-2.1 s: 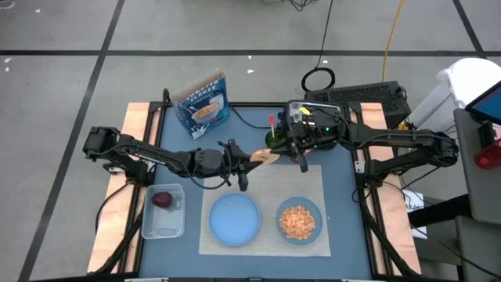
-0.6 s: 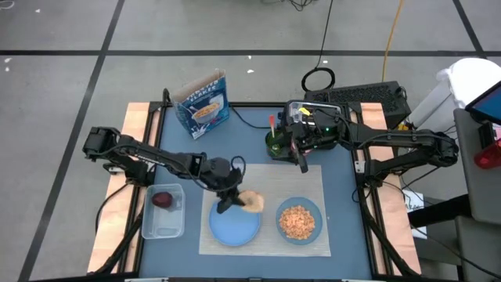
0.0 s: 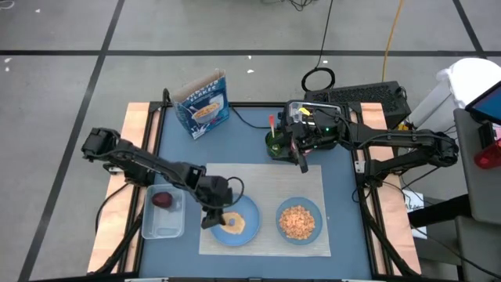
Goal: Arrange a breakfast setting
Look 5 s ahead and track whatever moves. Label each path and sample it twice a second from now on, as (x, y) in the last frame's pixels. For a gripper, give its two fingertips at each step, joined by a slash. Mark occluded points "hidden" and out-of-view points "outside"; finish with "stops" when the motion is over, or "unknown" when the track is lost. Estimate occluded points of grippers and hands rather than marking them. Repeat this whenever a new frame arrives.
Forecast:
robot's left gripper: (224, 222)/(224, 224) (226, 222)/(226, 224) (226, 219)/(227, 223) (225, 216)/(227, 225) (221, 214)/(223, 225) (219, 212)/(222, 221) (193, 204)/(196, 213) (171, 199)/(174, 208) (158, 198)/(160, 209) (163, 186)/(165, 199) (163, 186)/(165, 200)

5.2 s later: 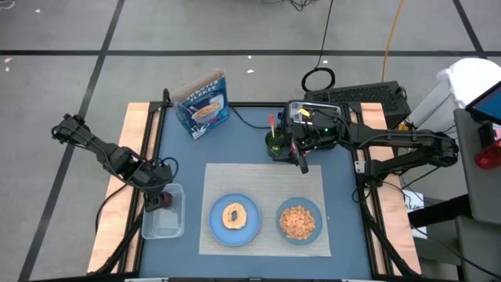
robot's left gripper: (163, 184)/(165, 201) (159, 187)/(161, 205) (166, 194)/(168, 211) (164, 196)/(167, 212) (162, 195)/(165, 211) (165, 191)/(168, 208) (165, 190)/(167, 208) (165, 191)/(167, 209) (165, 191)/(167, 208) (165, 194)/(166, 206) (166, 201)/(167, 214)

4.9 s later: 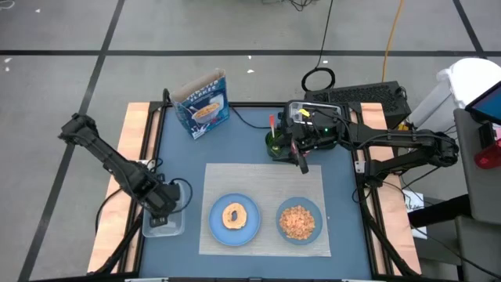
dark red plum: hidden (193, 203) (229, 189) (253, 175) (246, 166) (240, 163) (243, 169) stops
robot's left gripper: (164, 200)/(166, 212) (195, 195)/(196, 210) (232, 181)/(235, 196) (256, 168)/(260, 182) (245, 158)/(249, 168) (240, 159)/(245, 169) (243, 164)/(248, 174) stops

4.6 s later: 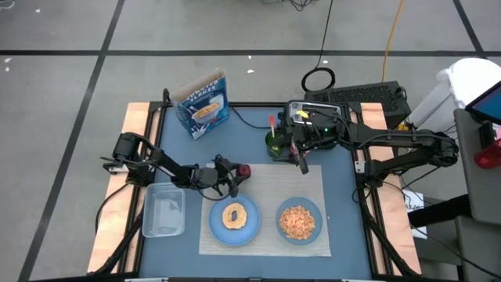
robot's left gripper: (242, 166)/(248, 176) (242, 166)/(248, 176) (242, 165)/(248, 175) (242, 165)/(248, 176) (242, 165)/(248, 176) (242, 166)/(248, 176) (241, 164)/(249, 179) (243, 162)/(251, 177) (246, 157)/(253, 172) (250, 153)/(257, 167) (261, 152)/(263, 167)

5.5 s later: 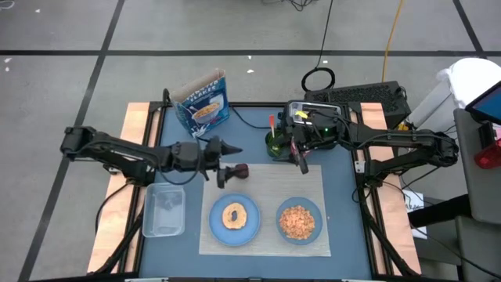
red-handled spoon: (273, 132) (273, 132) (273, 132) (273, 132) (273, 132) (273, 132) (273, 133) (274, 134) (276, 127) (280, 116) (277, 109)
robot's right gripper: (272, 159)/(269, 145) (268, 141)/(269, 129) (273, 112)/(276, 104) (266, 121)/(268, 113) (268, 126)/(269, 116) (269, 127)/(270, 119) (270, 124)/(270, 122) (270, 123)/(270, 123) (273, 119)/(273, 118) (284, 105)/(284, 104) (289, 95)/(289, 94)

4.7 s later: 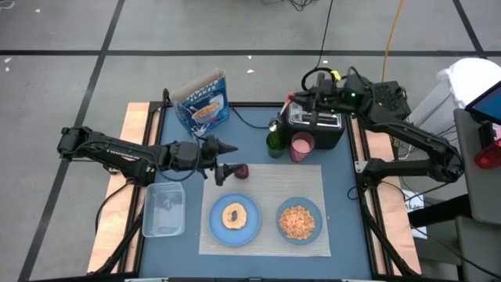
red-handled spoon: (281, 112) (271, 107) (254, 111) (243, 118) (240, 124) (236, 129) (236, 129) (236, 128) (235, 126) (235, 124) (222, 135)
robot's left gripper: (238, 149)/(243, 165) (240, 153)/(244, 157) (243, 147)/(238, 143) (241, 134)/(235, 128) (239, 128)/(235, 123) (238, 127)/(237, 125) (238, 126)/(237, 125) (238, 126)/(237, 125) (237, 123)/(236, 122) (236, 117)/(235, 116) (235, 113)/(234, 112)
robot's right gripper: (289, 96)/(289, 96) (286, 93)/(286, 93) (268, 103)/(268, 103) (251, 128)/(251, 128) (248, 135)/(248, 135) (247, 136)/(248, 135) (247, 136)/(247, 135) (247, 137)/(247, 136) (245, 141)/(245, 140) (247, 137)/(247, 136) (249, 141)/(249, 141)

